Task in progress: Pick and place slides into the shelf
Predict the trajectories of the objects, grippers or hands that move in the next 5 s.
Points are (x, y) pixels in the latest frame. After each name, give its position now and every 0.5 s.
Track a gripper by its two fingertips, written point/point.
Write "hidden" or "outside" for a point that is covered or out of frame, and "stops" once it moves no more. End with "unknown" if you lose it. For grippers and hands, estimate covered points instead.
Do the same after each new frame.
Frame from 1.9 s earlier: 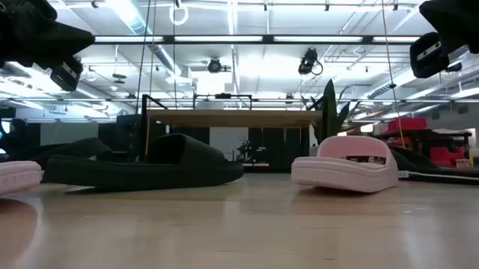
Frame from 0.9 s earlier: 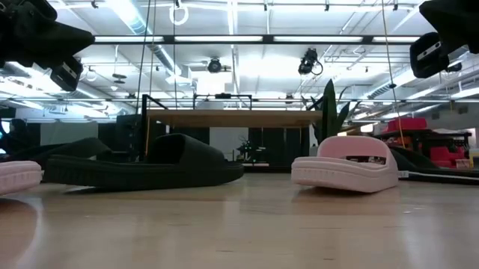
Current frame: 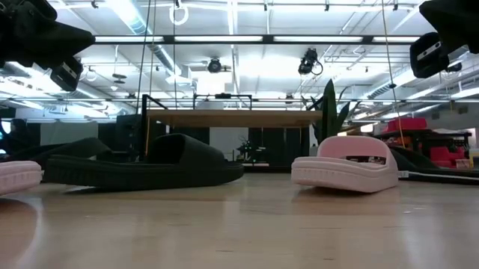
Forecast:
black slide sandal: (144, 164) (144, 164) (144, 164) (144, 164) (144, 164) (144, 164) (144, 164) (144, 164) (153, 164) (168, 119) (180, 84)
robot's left gripper: (93, 41)/(89, 37) (92, 40)/(90, 38) (93, 36)/(90, 32) (95, 32)/(92, 29) (96, 15)/(91, 9) outside (158, 68)/(144, 68) (178, 123)/(165, 133) (196, 137)/(188, 150) (202, 131)/(202, 132) (215, 15)/(215, 15)
robot's right gripper: (426, 4)/(424, 5) (426, 4)/(424, 5) (426, 4)/(424, 5) (426, 4)/(424, 5) (425, 1)/(423, 3) outside outside (364, 40)/(361, 45) (353, 53)/(352, 57) stops

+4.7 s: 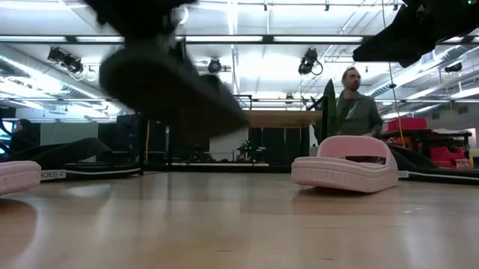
black slide sandal: (174, 91) (185, 79) (190, 75) (185, 86) (181, 97) (178, 100) (201, 68) (224, 37) (232, 45) (225, 159) (228, 163)
robot's left gripper: (205, 76)/(205, 77) (206, 26)/(206, 26) (201, 84)/(201, 84) (189, 95)/(189, 96) (184, 99)/(184, 101) (185, 87)/(184, 96) (208, 52)/(211, 60) (229, 24)/(233, 29) (238, 21)/(240, 19) (217, 36)/(214, 34) (201, 57)/(195, 55)
robot's right gripper: (353, 53)/(352, 57) (353, 53)/(353, 58) (356, 57)/(355, 62) (356, 59)/(356, 64) (357, 59)/(356, 64) (357, 59)/(356, 64) (357, 59)/(356, 64) (357, 59)/(356, 64) (356, 78)/(354, 81) (340, 88)/(338, 92) (364, 72)/(361, 80)

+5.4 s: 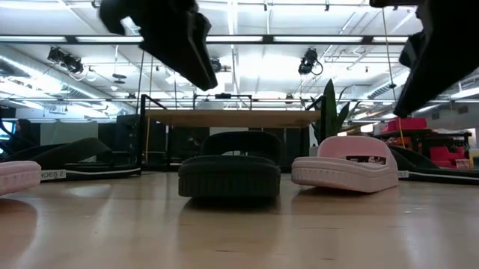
robot's left gripper: (214, 86)/(208, 88) (197, 99)/(189, 100) (197, 108)/(191, 110) (193, 110)/(188, 111) (201, 113)/(197, 115) (206, 114)/(203, 116) (209, 113)/(203, 116) (203, 114)/(198, 116) (196, 80)/(195, 80) (191, 83)/(189, 82) (191, 84)/(189, 84)
robot's right gripper: (394, 108)/(391, 113) (454, 118)/(449, 125) (449, 101)/(441, 110) (447, 97)/(439, 107) (447, 97)/(439, 107) (447, 97)/(439, 107) outside outside/(456, 21) outside outside outside

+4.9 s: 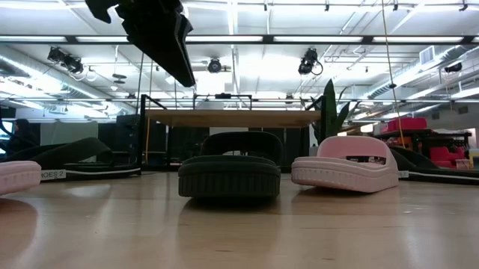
black slide sandal: (230, 166) (230, 166) (230, 166) (229, 165) (228, 165) (225, 158) (210, 124) (195, 91) (183, 90) (177, 100) (175, 102)
robot's left gripper: (191, 84)/(189, 84) (183, 88)/(181, 88) (182, 89)/(179, 89) (205, 86)/(193, 81) (233, 122)/(231, 126) (236, 142)/(238, 147) (212, 47)/(212, 47) (185, 50)/(185, 51) (183, 90)/(183, 91) (178, 96)/(179, 97) (176, 94)/(178, 100)
robot's right gripper: outside outside outside/(309, 2) (330, 95)/(328, 96) (326, 75)/(325, 79) (325, 68)/(325, 73) (326, 69)/(326, 74) (326, 69)/(326, 74) (326, 69)/(326, 74) (326, 69)/(327, 74) (326, 71)/(329, 78)

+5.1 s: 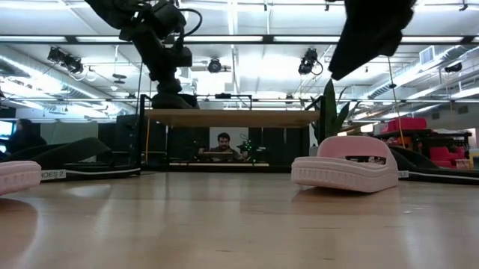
black slide sandal: hidden hidden hidden hidden hidden hidden hidden hidden hidden (475, 129) (326, 42)
robot's left gripper: (176, 94)/(178, 101) (183, 86)/(186, 97) (187, 46)/(193, 57) (193, 31)/(200, 41) (190, 36)/(197, 45) (190, 37)/(197, 45) (190, 38)/(197, 45) (189, 40)/(195, 47) stops
robot's right gripper: (332, 69)/(335, 77) (432, 15)/(429, 41) outside outside outside outside outside outside outside outside (336, 9)/(336, 9)

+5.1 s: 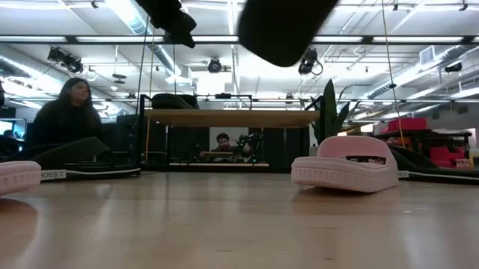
black slide sandal: (288, 21) (241, 58) (232, 77) (222, 97) (222, 98) (220, 97) (213, 92) (207, 97) (210, 101) (204, 100) (204, 100)
robot's left gripper: (189, 42)/(194, 47) outside/(186, 3) outside (174, 1)/(179, 4) (166, 16)/(171, 19) (164, 19)/(169, 22) (159, 25)/(164, 28) (159, 26)/(164, 28) (159, 28)/(164, 30) (152, 37)/(156, 39) (160, 35)/(162, 35)
robot's right gripper: (305, 6)/(306, 6) (249, 56)/(249, 56) (240, 69)/(241, 69) (233, 95)/(234, 94) (229, 93)/(233, 91) (221, 94)/(227, 92) (219, 87)/(225, 88) (216, 90)/(223, 92) (220, 93)/(227, 94) (212, 84)/(219, 85) (223, 88)/(225, 88)

